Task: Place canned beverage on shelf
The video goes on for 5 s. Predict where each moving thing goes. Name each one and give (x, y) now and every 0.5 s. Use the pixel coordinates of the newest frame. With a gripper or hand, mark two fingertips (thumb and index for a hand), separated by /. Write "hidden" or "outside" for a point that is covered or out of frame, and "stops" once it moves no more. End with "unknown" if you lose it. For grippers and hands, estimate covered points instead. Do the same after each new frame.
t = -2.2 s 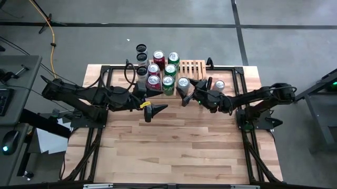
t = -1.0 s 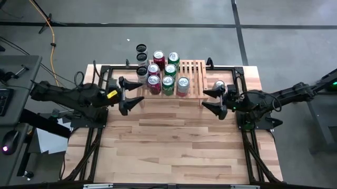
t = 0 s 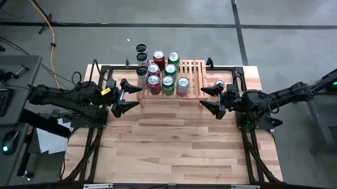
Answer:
robot's right gripper: (200, 101)/(201, 89) (200, 100)/(201, 89) (200, 101)/(201, 89) (200, 99)/(201, 88) (200, 99)/(201, 88) (203, 73)/(213, 69) (218, 81)/(231, 83) (215, 82)/(227, 85) (213, 83)/(225, 86) (215, 84)/(227, 87) (218, 87)/(229, 89)

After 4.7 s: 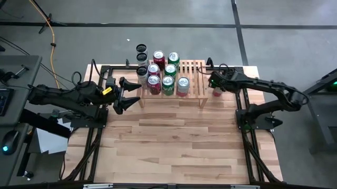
silver and red can: (219, 88) (222, 88) (225, 81) (215, 72) (197, 70) (186, 69) (186, 70) stops
robot's right gripper: (216, 84)/(228, 88) (218, 87)/(228, 89) (221, 81)/(231, 82) (217, 63)/(226, 60) (189, 74)/(196, 66) (185, 71)/(192, 65) (183, 73)/(191, 68) (183, 74)/(191, 69) stops

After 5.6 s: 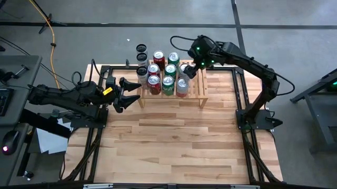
robot's right gripper: (184, 72)/(193, 63) (186, 69)/(196, 60) (186, 69)/(195, 61) (186, 72)/(194, 63) (198, 66)/(207, 56) (200, 79)/(209, 71) (194, 68)/(203, 60) (194, 63)/(195, 63) (189, 64)/(189, 64) (187, 65)/(187, 65) (185, 68)/(185, 68)

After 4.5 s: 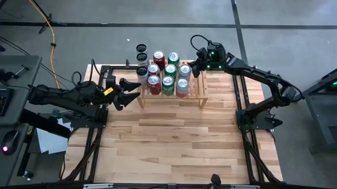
robot's left gripper: (141, 84)/(140, 93) (142, 86)/(140, 96) (142, 90)/(139, 100) (141, 86)/(139, 96) (139, 81)/(137, 93) (139, 81)/(138, 93) (139, 83)/(138, 95) (137, 99)/(137, 100) (133, 99)/(133, 99) (134, 100)/(134, 100) (136, 96)/(136, 96)
robot's right gripper: (187, 65)/(187, 65) (185, 68)/(185, 68) (184, 71)/(184, 71) (192, 65)/(192, 65) (203, 77)/(203, 77) (198, 86)/(198, 86) (197, 88)/(197, 88) (197, 87)/(197, 87) (197, 87)/(197, 87) (197, 89)/(197, 89) (206, 92)/(206, 92)

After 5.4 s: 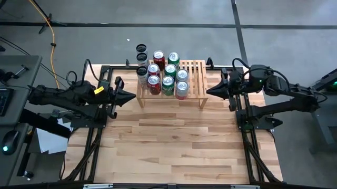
robot's left gripper: (136, 96)/(136, 96) (136, 96)/(136, 96) (136, 96)/(136, 96) (134, 94)/(134, 94) (129, 93)/(129, 93) (129, 98)/(129, 98) (131, 101)/(131, 101) stops
robot's right gripper: (206, 92)/(206, 92) (206, 91)/(206, 91) (206, 91)/(206, 91) (206, 92)/(206, 92) (206, 91)/(206, 91) (206, 92)/(206, 92) (206, 92)/(206, 92) (216, 94)/(216, 94) (214, 103)/(214, 103) (215, 107)/(215, 107) (214, 111)/(214, 111)

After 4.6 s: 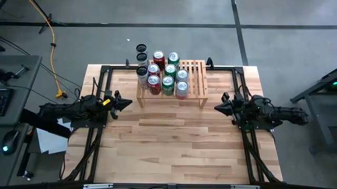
human hand: outside outside outside outside outside outside outside outside (0, 150)/(6, 141) (0, 140)/(9, 131) (0, 141)/(7, 132)

